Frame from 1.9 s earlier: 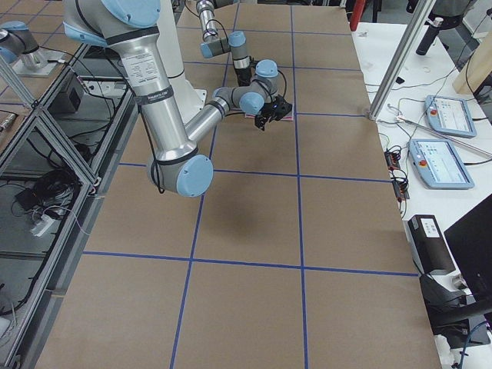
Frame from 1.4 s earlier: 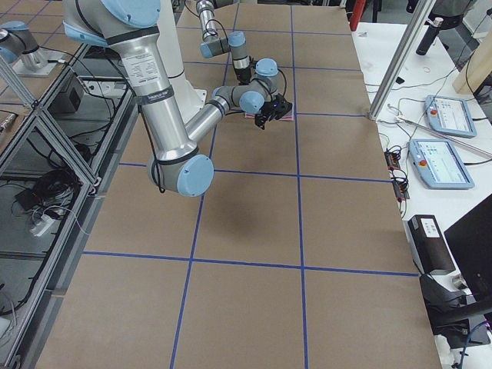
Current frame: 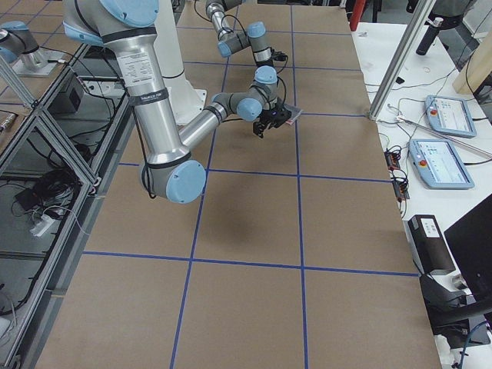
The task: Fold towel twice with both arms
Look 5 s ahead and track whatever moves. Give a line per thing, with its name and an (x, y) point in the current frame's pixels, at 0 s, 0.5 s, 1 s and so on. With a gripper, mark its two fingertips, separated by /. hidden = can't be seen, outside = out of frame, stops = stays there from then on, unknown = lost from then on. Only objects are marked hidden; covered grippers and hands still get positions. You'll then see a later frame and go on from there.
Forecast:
robot's left gripper: (273, 97)/(273, 97) (287, 100)/(287, 100) (295, 102)/(295, 102) (300, 104)/(300, 104) (304, 105)/(307, 105) (304, 98)/(316, 100) (301, 84)/(312, 85) (293, 74)/(303, 75) stops
robot's right gripper: (276, 126)/(262, 137) (276, 133)/(262, 145) (276, 134)/(263, 146) (276, 133)/(263, 145) (276, 135)/(262, 146) (276, 132)/(263, 143) (277, 119)/(266, 131) (282, 111)/(276, 123) (286, 112)/(286, 122) stops

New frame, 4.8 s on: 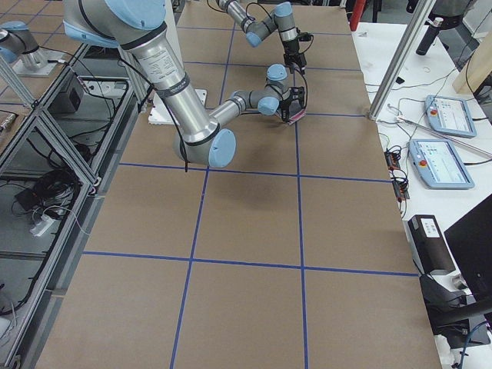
robot's left gripper: (292, 74)/(302, 75) (292, 75)/(301, 76) (292, 75)/(301, 76) (291, 75)/(301, 77) (291, 76)/(301, 77) (292, 76)/(301, 77) (293, 76)/(302, 77) (293, 77)/(303, 79) (291, 82)/(301, 83) (293, 92)/(302, 91) (297, 93)/(305, 92)

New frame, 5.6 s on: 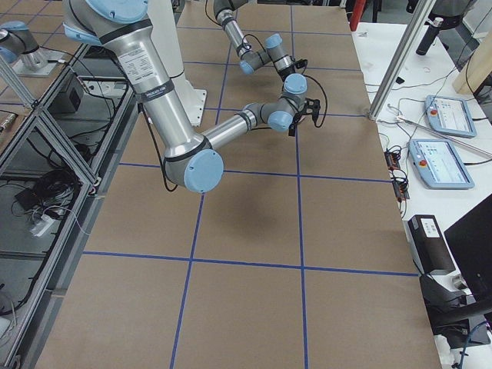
robot's left gripper: (295, 102)/(303, 101) (292, 105)/(300, 104) (292, 105)/(300, 104) (293, 101)/(301, 100) (285, 74)/(293, 74) (276, 40)/(277, 47) (273, 12)/(270, 21) outside/(270, 3) outside outside outside
robot's right gripper: (294, 117)/(292, 134) (299, 117)/(296, 135) (299, 118)/(296, 135) (301, 122)/(297, 140) (304, 142)/(299, 161) (300, 179)/(298, 200) (292, 205)/(293, 228) (285, 219)/(288, 244) (280, 223)/(283, 248) (274, 225)/(276, 251) (274, 226)/(276, 252)

